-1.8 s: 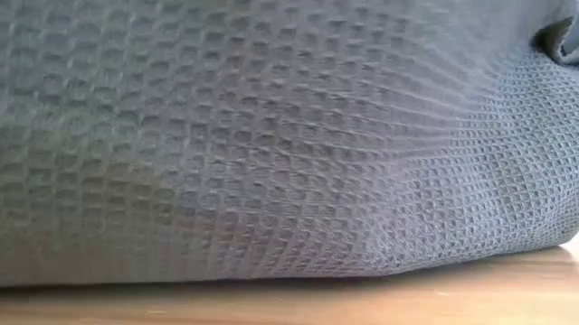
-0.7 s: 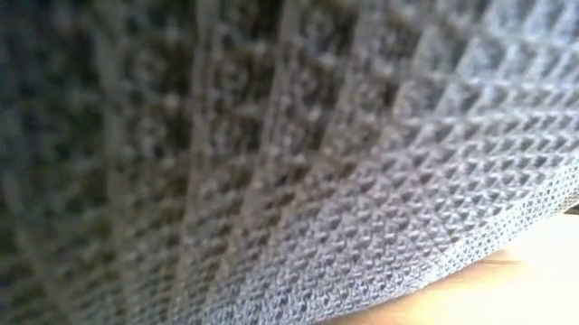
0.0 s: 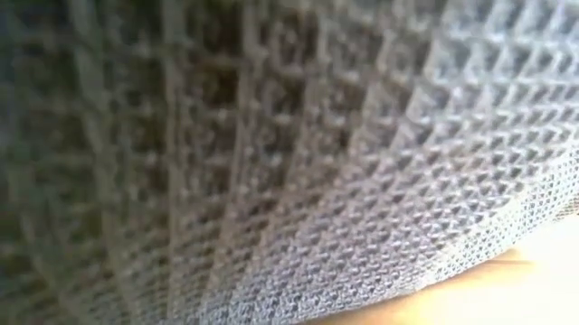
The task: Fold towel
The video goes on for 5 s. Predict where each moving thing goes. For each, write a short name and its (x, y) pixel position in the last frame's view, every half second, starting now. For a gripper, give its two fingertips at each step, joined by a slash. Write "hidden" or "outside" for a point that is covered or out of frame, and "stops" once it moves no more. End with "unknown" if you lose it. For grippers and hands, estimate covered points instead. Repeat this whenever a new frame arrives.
grey waffle towel: (262, 149) (262, 149) (266, 144) (231, 148) (193, 189) (185, 203) (187, 208) (194, 214) (206, 219) (217, 224) (222, 226)
robot's left gripper: outside outside outside outside outside outside outside (37, 59)/(4, 65) (20, 207)/outside (52, 168)/(29, 192) (118, 128)/(95, 145)
robot's right gripper: outside outside outside (431, 60)/(431, 60) (362, 132)/(347, 129) (373, 118)/(345, 122) (367, 199)/(338, 193) (426, 232)/(396, 226) (429, 174)/(400, 174) outside (465, 56)/(405, 69)

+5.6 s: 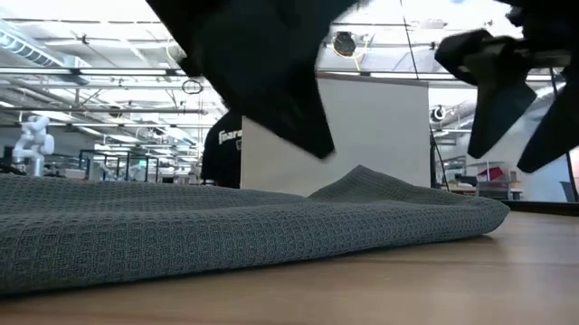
grey waffle towel: (222, 226) (222, 227) (220, 228) (229, 223) (238, 218) (240, 215) (240, 213) (236, 216) (230, 222) (231, 227) (238, 222)
robot's left gripper: (307, 133)/(322, 145) (323, 209)/(338, 225) (323, 212)/(338, 229) (323, 215)/(338, 232) (333, 213)/(350, 228) (344, 211)/(363, 225) (248, 145)/(252, 156) (166, 205)/(160, 226) (183, 214)/(180, 236) (191, 214)/(188, 236) (191, 214)/(188, 237)
robot's right gripper: (517, 167)/(473, 156) (519, 217)/(477, 199) (495, 224)/(492, 223) (488, 191)/(488, 191) (439, 66)/(439, 66) (390, 128)/(390, 128) (393, 129)/(393, 129) (375, 107)/(375, 107) (319, 134)/(319, 134) (279, 140)/(272, 137) (358, 16)/(302, 26)

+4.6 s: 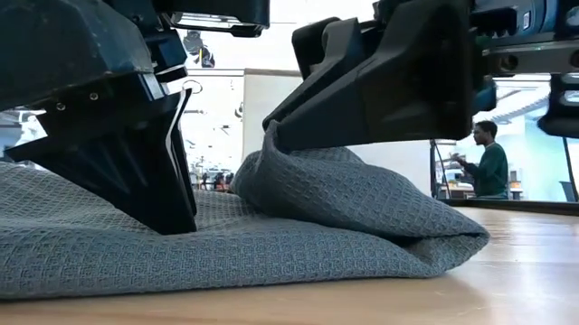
robot's left gripper: (192, 214)/(189, 236) (191, 214)/(188, 237) (193, 215)/(190, 237) (188, 219)/(184, 242) (189, 219)/(185, 242) (187, 219)/(183, 242) (190, 185)/(184, 204) (176, 185)/(167, 205) (183, 186)/(174, 205) (183, 186)/(174, 206) (135, 186)/(107, 210)
robot's right gripper: (281, 135)/(271, 131) (380, 11)/(330, 16) (381, 181)/(369, 164) (309, 163)/(302, 153) (273, 231)/(267, 216) (289, 77)/(278, 77) (274, 190)/(262, 180) (272, 112)/(259, 110) (239, 142)/(238, 136) (228, 222)/(227, 213) (258, 144)/(254, 140)

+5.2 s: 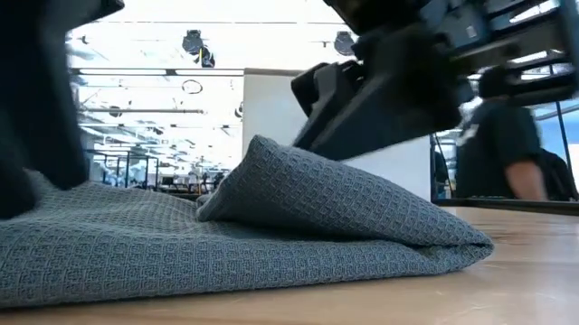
grey waffle towel: (228, 229) (223, 231) (201, 219) (208, 214) (215, 213) stops
robot's left gripper: (87, 186)/(34, 215) outside outside (18, 43)/outside (133, 15)/(66, 10) (387, 68)/(392, 90) (410, 136)/(402, 155) (387, 99)/(369, 93) (365, 46)/(351, 35) (377, 2)/outside outside
robot's right gripper: (308, 157)/(289, 158) (310, 204)/(287, 199) (317, 247)/(305, 238) (323, 204)/(311, 197) (371, 157)/(341, 153) (415, 148)/(359, 146) (489, 154)/(409, 154) (488, 157)/(411, 160) (449, 181)/(396, 175) (453, 187)/(401, 181) (430, 84)/(384, 97)

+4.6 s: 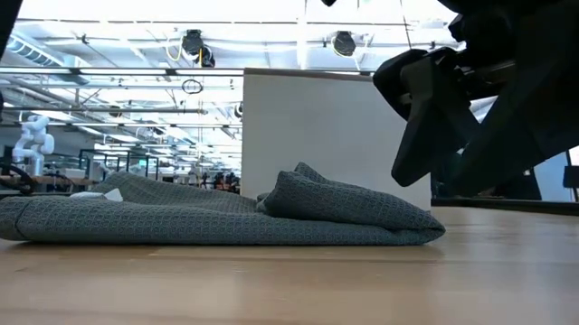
robot's left gripper: outside outside outside (209, 36)/(198, 17) (121, 88)/(94, 66) (51, 74)/outside outside (42, 24)/outside stops
robot's right gripper: (452, 186)/(400, 180) (426, 48)/(381, 67) (424, 9)/(380, 34) (380, 2)/(342, 28) (268, 47)/(254, 63) (234, 109)/(227, 114) (232, 109)/(223, 116) (218, 113)/(214, 120) (212, 118)/(210, 123) (213, 121)/(211, 124) (207, 102)/(205, 107)

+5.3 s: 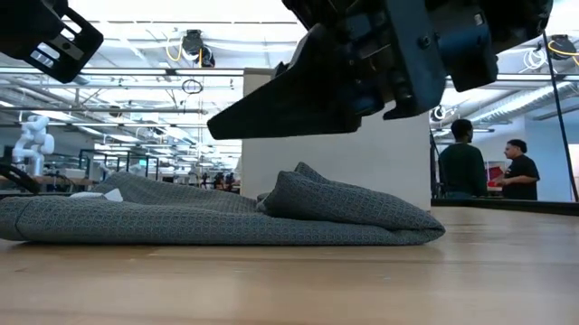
grey waffle towel: (215, 213) (215, 213) (215, 213) (215, 213) (223, 213) (251, 212) (260, 208) (244, 206) (214, 202) (197, 194) (194, 175)
robot's left gripper: (43, 25)/outside (55, 27)/outside (109, 48)/(74, 16) (54, 156)/(8, 149) (24, 217)/outside (88, 234)/(60, 248) (107, 181)/(106, 181) (108, 174)/(107, 174) (58, 184)/(57, 184) (39, 169)/(38, 169) (108, 84)/(107, 84)
robot's right gripper: (212, 125)/(211, 128) (239, 163)/(234, 164) (251, 169)/(245, 165) (286, 123)/(276, 123) (275, 92)/(263, 103) (228, 148)/(225, 147) (126, 204)/(141, 180) (135, 192)/(143, 181) (207, 142)/(210, 118) (295, 163)/(298, 149) (299, 221)/(300, 216)

